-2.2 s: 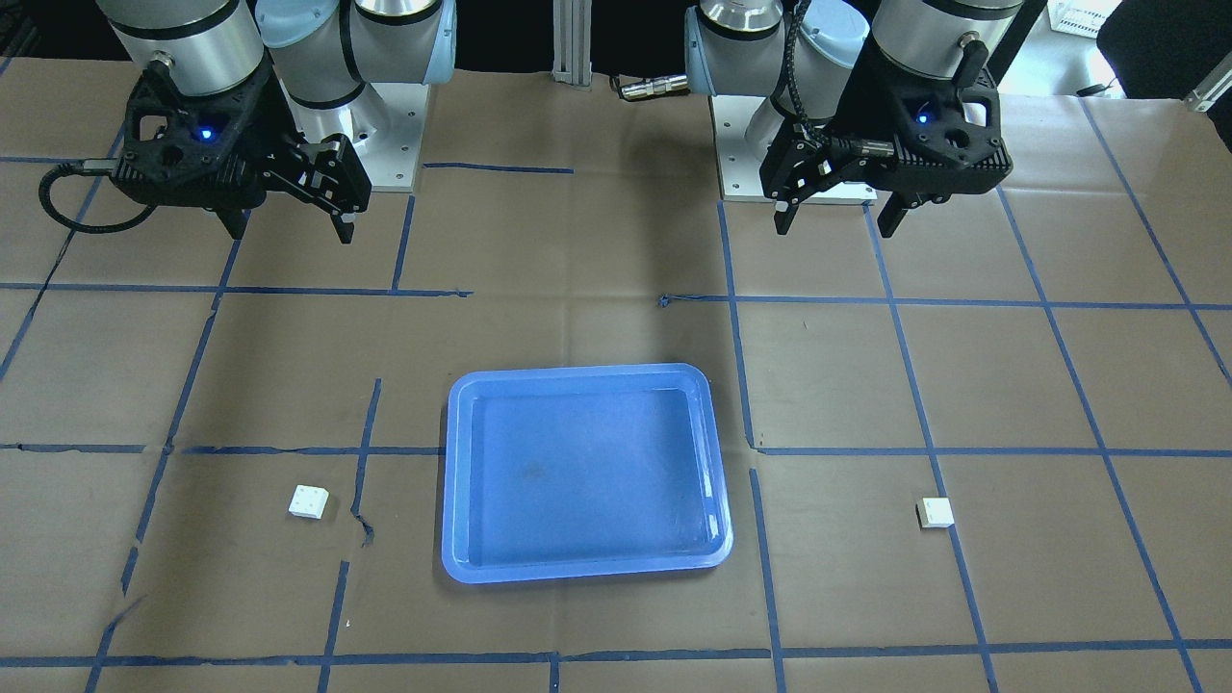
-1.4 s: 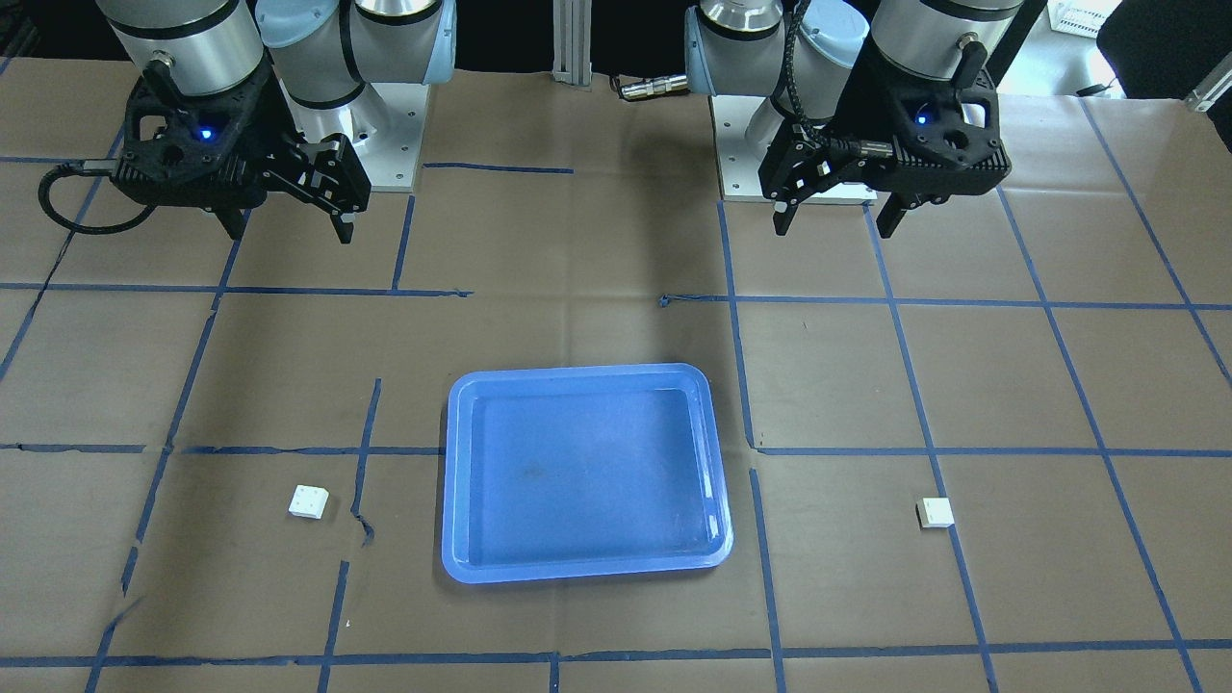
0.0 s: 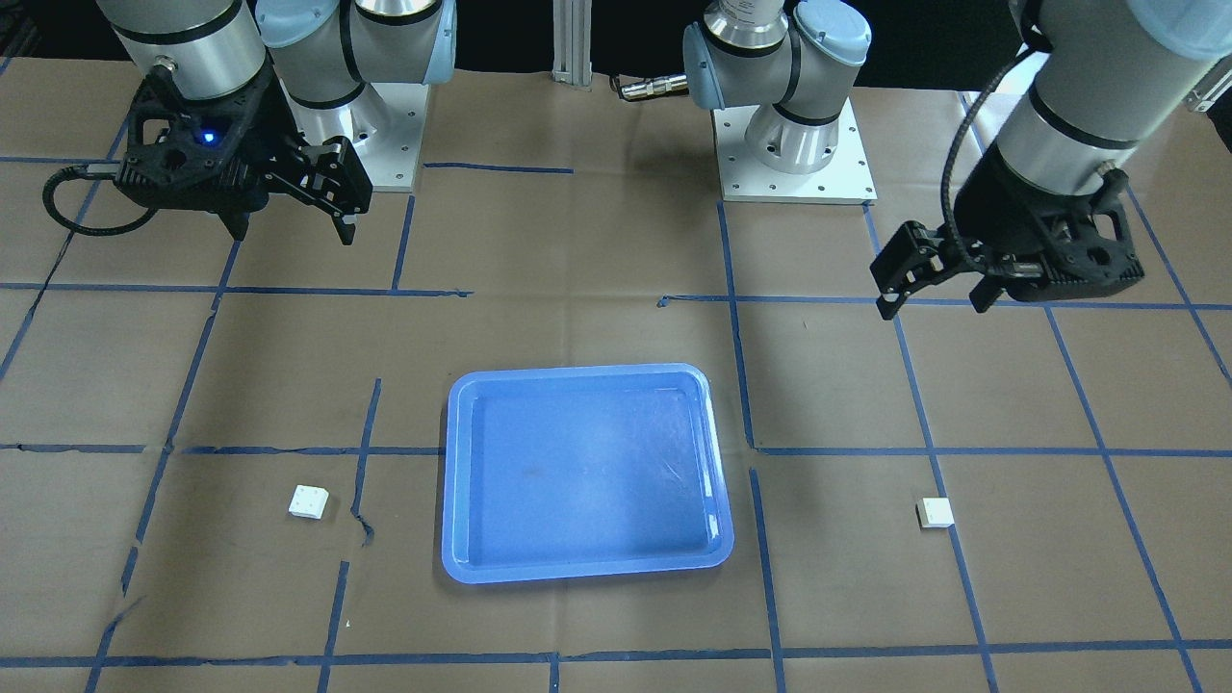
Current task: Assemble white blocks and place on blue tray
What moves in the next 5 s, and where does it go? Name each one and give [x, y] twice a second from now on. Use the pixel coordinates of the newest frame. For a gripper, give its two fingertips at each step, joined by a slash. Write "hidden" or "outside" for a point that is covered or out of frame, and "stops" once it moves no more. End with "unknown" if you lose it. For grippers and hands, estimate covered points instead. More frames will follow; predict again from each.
white block: [936, 512] [936, 512] [936, 512] [936, 512] [936, 512] [937, 513] [940, 515] [887, 510] [787, 500] [710, 488] [657, 473]
robot's left gripper: [968, 307]/[883, 313] [999, 398]/[922, 403] [982, 447]/[910, 452] [973, 476]/[904, 481] [963, 503]/[896, 505] [958, 508]/[895, 509] [942, 511]/[913, 511] [949, 523]/[922, 514] [832, 530]/[814, 505] [682, 491]/[679, 465] [604, 459]/[605, 434]
robot's right gripper: [346, 240]/[248, 236] [343, 239]/[243, 240] [328, 233]/[229, 263] [251, 277]/[174, 344] [189, 363]/[156, 448] [187, 433]/[160, 519] [246, 460]/[225, 538] [299, 437]/[286, 508] [305, 455]/[289, 525] [307, 459]/[290, 529] [310, 479]/[301, 515]

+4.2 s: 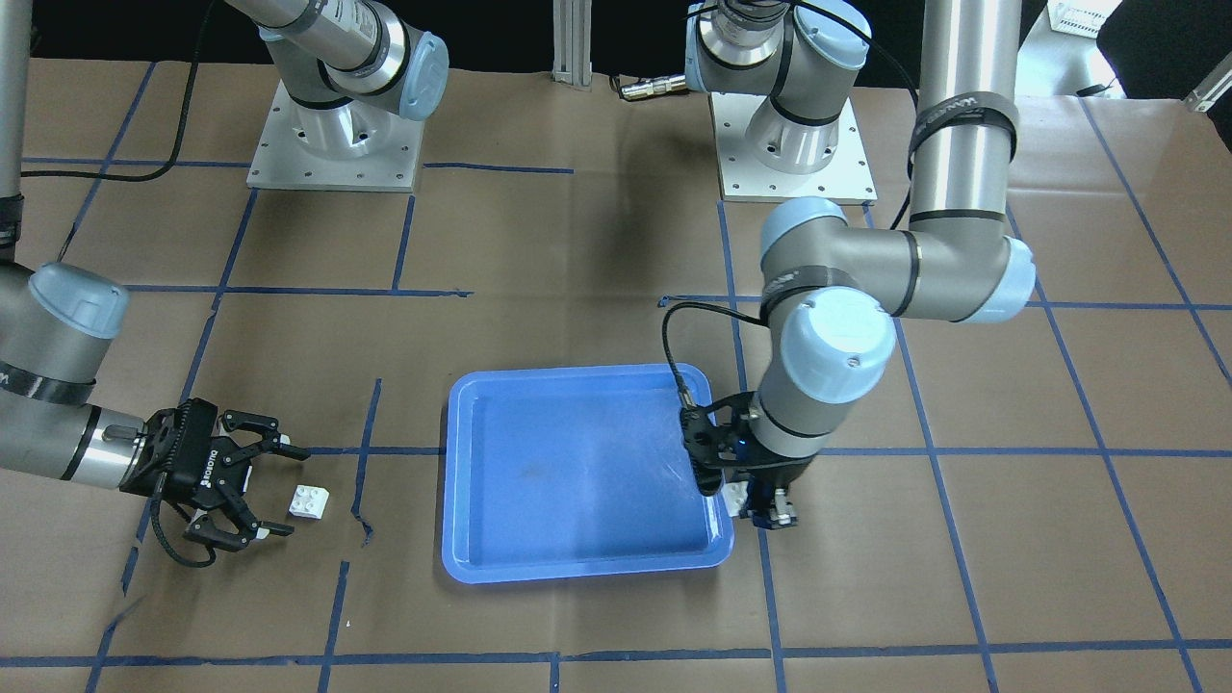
white block: [308, 502] [307, 502] [307, 502] [306, 493] [308, 459] [349, 443] [420, 439] [491, 435] [539, 445] [555, 456] [561, 455]
white block: [737, 495] [683, 481] [630, 466] [591, 456] stops
robot's left gripper: [752, 513]/[743, 486] [631, 471]/[632, 445] [597, 459]/[599, 435] [590, 471]/[591, 446] [590, 490]/[594, 426] [651, 437]/[645, 367] [737, 346]/[700, 278] [826, 287]/[745, 245] [847, 252]/[754, 239] [848, 236]/[758, 240] [849, 235]/[758, 240]
robot's right gripper: [307, 459]/[291, 528] [308, 465]/[293, 526] [309, 486]/[303, 512] [297, 489]/[290, 516] [293, 452]/[285, 480] [340, 405]/[335, 432] [420, 389]/[420, 414] [500, 405]/[500, 430] [544, 436]/[542, 461] [552, 447]/[551, 472] [562, 442]/[561, 467]

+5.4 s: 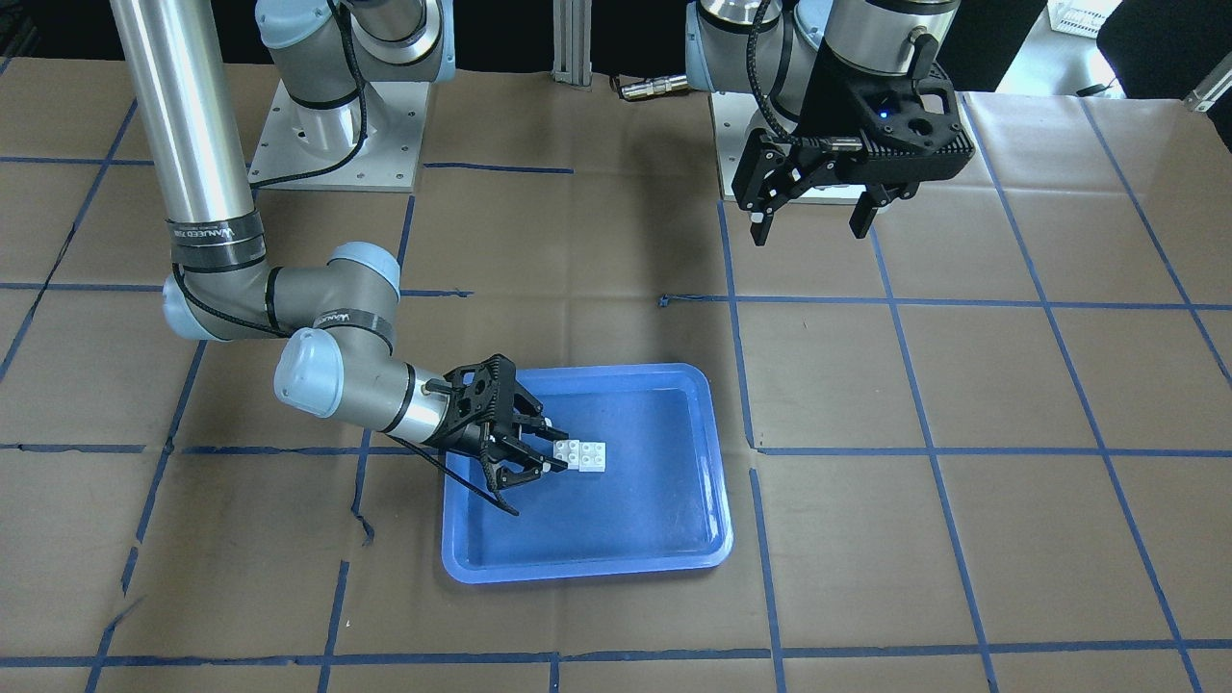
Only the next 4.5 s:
robot's right gripper: [564, 441]/[563, 466] [563, 443]/[562, 467] [562, 444]/[561, 469] [562, 442]/[560, 472] [562, 439]/[560, 473] [557, 434]/[548, 496] [531, 434]/[505, 508] [462, 412]/[414, 487] [386, 372]/[308, 434] [326, 310]/[221, 333]

